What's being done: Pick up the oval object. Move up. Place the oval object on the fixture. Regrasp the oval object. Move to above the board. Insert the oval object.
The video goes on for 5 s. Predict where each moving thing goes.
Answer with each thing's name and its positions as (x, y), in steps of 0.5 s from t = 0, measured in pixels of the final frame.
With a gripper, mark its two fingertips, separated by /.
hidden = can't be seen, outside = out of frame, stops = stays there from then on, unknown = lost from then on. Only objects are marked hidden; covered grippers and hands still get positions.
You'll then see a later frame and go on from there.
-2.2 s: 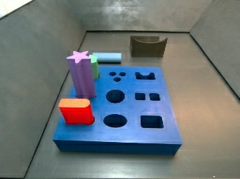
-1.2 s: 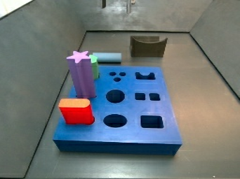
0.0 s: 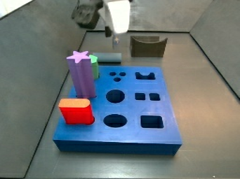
light blue oval peg: (107, 58) (107, 58) (107, 58) (106, 58) (105, 58) (105, 57) (104, 48) (103, 34) (105, 20) (110, 7) (117, 2)
gripper: (118, 48)/(110, 38) (112, 64)/(111, 52) (104, 67)/(106, 55) (104, 64)/(105, 59) (103, 64)/(104, 59) (101, 65)/(103, 59) (101, 55)/(102, 49) (100, 41)/(102, 36) (99, 23)/(101, 19) (103, 10)/(103, 7) (120, 6)/(115, 3)

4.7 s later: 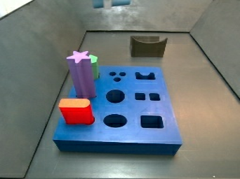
light blue oval peg: (111, 2) (120, 1) (133, 1) (143, 1) (149, 1) (150, 11) (149, 23) (147, 36) (147, 42) stops
gripper: (111, 8)/(108, 5) (127, 5)/(120, 2) (144, 3)/(133, 2) (156, 4)/(144, 5) (160, 4)/(148, 6) (159, 5)/(147, 5) (156, 22)/(145, 22) (159, 44)/(140, 43) (165, 27)/(141, 25) (168, 15)/(143, 13) (173, 1)/outside

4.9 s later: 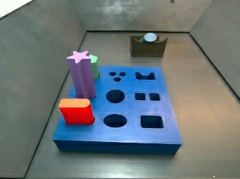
light blue oval peg: (147, 42) (147, 42) (147, 42) (147, 42) (147, 42) (147, 42) (147, 42) (147, 42) (147, 41) (151, 21) hidden
gripper: (173, 2)/outside (172, 2)/outside (170, 2)/outside outside outside outside (162, 16)/(138, 14) (159, 31)/(137, 31) (154, 40)/(141, 40) (157, 19)/(147, 20) outside

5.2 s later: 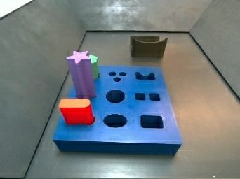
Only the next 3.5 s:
light blue oval peg: hidden hidden hidden hidden (123, 1) (137, 47) (127, 75) (117, 102)
gripper: outside outside outside outside outside (151, 44)/(126, 44) (140, 80)/(118, 81) (129, 97)/(108, 98)

